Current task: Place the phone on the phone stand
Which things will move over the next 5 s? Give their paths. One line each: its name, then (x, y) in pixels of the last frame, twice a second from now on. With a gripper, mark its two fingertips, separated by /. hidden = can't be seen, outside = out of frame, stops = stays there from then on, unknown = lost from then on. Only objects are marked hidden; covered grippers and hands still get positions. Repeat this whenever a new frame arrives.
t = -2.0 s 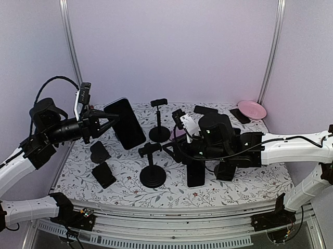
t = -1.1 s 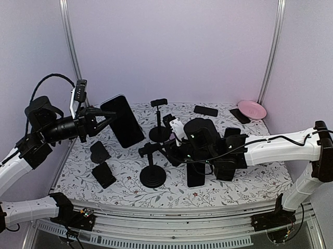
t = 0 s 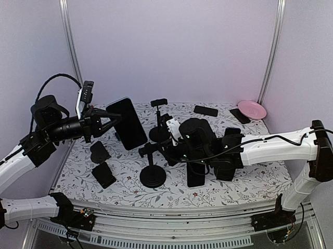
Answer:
black phone with teal edge: (126, 123) (134, 131) (141, 139) (145, 145) (150, 150) (153, 154) (155, 155) (155, 154) (155, 153) (154, 149) (153, 144)
robot's left gripper: (121, 116)/(121, 116) (126, 119)/(126, 119) (135, 131)/(135, 132) (143, 139)/(143, 139) (147, 143)/(147, 144) (150, 147)/(150, 148) (153, 147)/(152, 148) (153, 147)/(152, 147) (151, 144)/(150, 144) (151, 142)/(151, 142) (149, 135)/(149, 136)
robot's right gripper: (157, 147)/(161, 145) (159, 146)/(160, 145) (157, 148)/(159, 147) (157, 148)/(158, 147) (157, 148)/(158, 147) (157, 148)/(158, 147) (158, 148)/(159, 148) (158, 149)/(159, 148) (158, 148)/(159, 148) (160, 146)/(161, 146) (162, 142)/(163, 142)

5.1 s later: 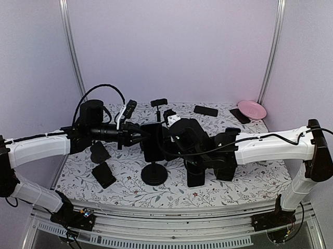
black phone with teal edge: (152, 142) (151, 141) (151, 141) (152, 141) (154, 143) (151, 135) (151, 135) (158, 138) (162, 141) (165, 143) (165, 143)
black round-base clamp phone stand: (153, 164) (153, 163) (153, 163) (154, 164) (156, 164) (152, 156) (153, 156) (159, 159) (163, 161) (166, 163) (166, 163)
robot's left gripper: (149, 134)/(149, 135) (147, 134)/(147, 134) (147, 134)/(148, 134) (148, 134)/(148, 134) (150, 137)/(150, 137) (147, 129)/(147, 129) (149, 130)/(150, 130) (156, 132)/(157, 133) (161, 135)/(161, 136) (163, 136)/(163, 137) (164, 133)/(163, 139)
robot's right gripper: (163, 142)/(164, 141) (162, 142)/(163, 142) (162, 142)/(163, 142) (161, 143)/(165, 141) (164, 146)/(168, 145) (153, 146)/(157, 143) (169, 133)/(176, 130) (189, 127)/(197, 126) (192, 130)/(201, 128) (194, 131)/(203, 130) (193, 133)/(204, 131)

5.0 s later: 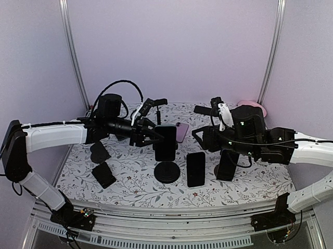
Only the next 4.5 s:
robot's left gripper: (164, 133)/(163, 139) (161, 125)/(162, 137) (152, 117)/(155, 131) (131, 123)/(140, 133) (115, 131)/(128, 137) (102, 131)/(119, 133) (96, 136)/(113, 136) (78, 133)/(96, 129) (67, 137)/(84, 132) (71, 128)/(89, 126)
robot's right gripper: (193, 133)/(204, 131) (189, 133)/(208, 130) (190, 132)/(211, 130) (211, 127)/(230, 128) (242, 129)/(261, 134) (258, 135)/(275, 142) (262, 134)/(279, 139) (259, 129)/(277, 132) (257, 126)/(275, 128) (257, 126)/(274, 128)

